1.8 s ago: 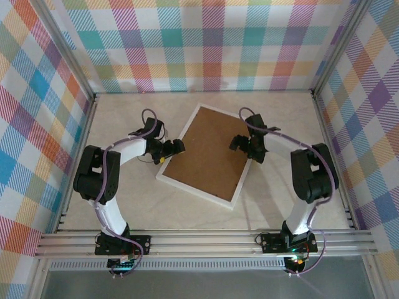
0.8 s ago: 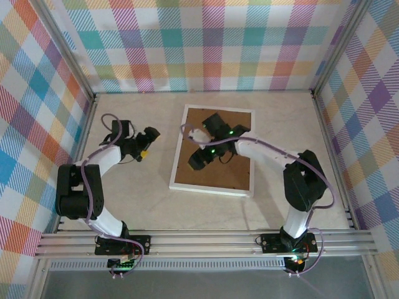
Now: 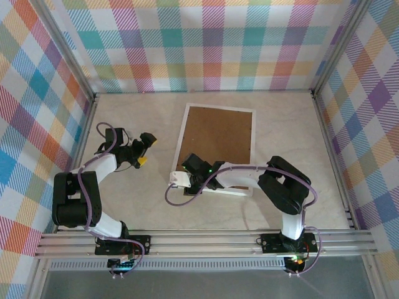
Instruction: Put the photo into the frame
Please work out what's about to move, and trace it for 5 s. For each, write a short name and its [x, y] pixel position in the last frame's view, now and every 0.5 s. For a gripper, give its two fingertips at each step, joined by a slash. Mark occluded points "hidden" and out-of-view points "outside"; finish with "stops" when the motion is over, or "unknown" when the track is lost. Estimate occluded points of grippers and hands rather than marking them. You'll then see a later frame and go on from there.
white picture frame: [216, 148] [217, 146] [217, 144] [218, 143] [219, 141] [225, 140] [225, 140] [225, 139] stops
robot's left gripper: [146, 157]/[155, 141] [147, 157]/[156, 141] [156, 162]/[166, 146] [168, 163]/[177, 148] [180, 161]/[188, 146] [184, 159]/[191, 144] [173, 154]/[180, 139] [171, 155]/[178, 140] [171, 157]/[177, 142] [174, 160]/[180, 145] [186, 159]/[191, 144]
robot's right gripper: [186, 190]/[186, 180] [186, 183]/[186, 176] [186, 179]/[186, 178] [189, 176]/[189, 175] [189, 173]/[189, 173] [188, 171]/[190, 167] [190, 183]/[192, 170] [190, 178]/[190, 170] [188, 173]/[188, 173] [187, 170]/[187, 169] [188, 170]/[188, 169]

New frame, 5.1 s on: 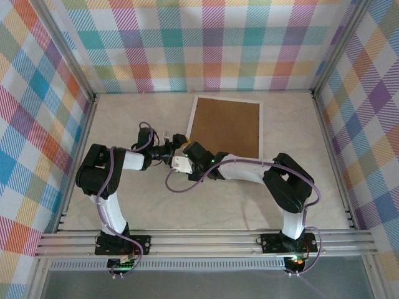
white picture frame: [225, 136] [224, 136] [222, 135] [220, 132] [218, 130] [218, 129] [218, 129] [219, 130] [219, 131] [223, 124] [227, 116]
robot's left gripper: [186, 158]/[191, 143] [192, 158]/[197, 144] [192, 156]/[196, 146] [190, 153]/[195, 142] [189, 153]/[194, 142] [189, 154]/[195, 143] [189, 153]/[195, 142] [187, 154]/[193, 139] [161, 143]/[165, 127] [161, 147]/[164, 130] [161, 147]/[164, 130]
robot's right gripper: [188, 170]/[188, 169] [186, 167]/[186, 166] [184, 167]/[184, 167] [187, 184]/[193, 167] [202, 175]/[211, 155] [197, 163]/[201, 144] [197, 156]/[198, 144] [200, 161]/[201, 148] [198, 158]/[201, 143] [188, 143]/[194, 127] [189, 126]/[203, 110]

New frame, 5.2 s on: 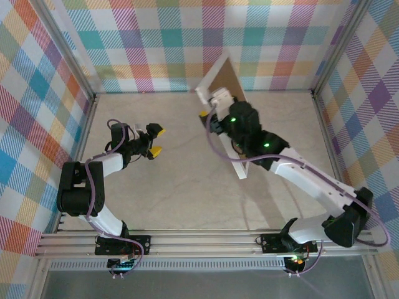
white picture frame: [228, 113] [250, 105] [264, 105] [274, 112] [281, 117] [280, 118] [262, 121] [241, 122] [224, 125] [218, 129] [219, 133]
robot's left gripper: [161, 147]/[164, 130] [161, 147]/[165, 131] [166, 147]/[170, 130] [169, 146]/[174, 130] [178, 144]/[183, 129] [180, 145]/[185, 130] [179, 146]/[185, 130] [174, 152]/[184, 138] [170, 156]/[182, 143] [164, 156]/[178, 143] [154, 151]/[170, 139]
robot's right gripper: [205, 111]/[223, 100] [243, 98]/[248, 97] [264, 116]/[271, 116] [283, 135]/[289, 138] [291, 145]/[295, 149] [291, 149]/[294, 155] [277, 153]/[279, 158] [264, 155]/[266, 160] [245, 156]/[247, 161] [244, 161]/[246, 166] [245, 167]/[251, 180]

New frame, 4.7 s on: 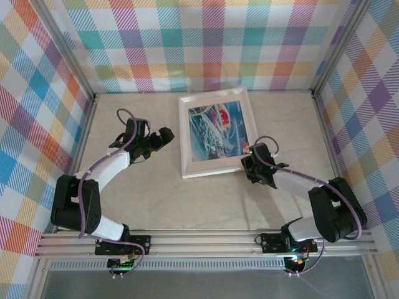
white picture frame: [218, 131] [219, 135] [219, 135] [219, 135] [219, 135] [212, 139] [206, 142] stops
robot's left gripper: [157, 148]/[172, 137] [154, 151]/[170, 140] [154, 149]/[170, 137] [139, 149]/[154, 135] [138, 153]/[152, 138] [139, 154]/[153, 139] [138, 154]/[152, 139] [154, 166]/[168, 153] [165, 173]/[178, 160] [163, 176]/[178, 163] [125, 153]/[142, 141]
robot's right gripper: [244, 163]/[247, 170] [250, 169]/[262, 181] [257, 143]/[274, 149] [245, 128]/[261, 130] [250, 134]/[255, 134] [247, 140]/[250, 140] [241, 147]/[244, 147] [239, 153]/[247, 153] [239, 154]/[244, 154] [239, 154]/[251, 154] [264, 145]/[280, 148]

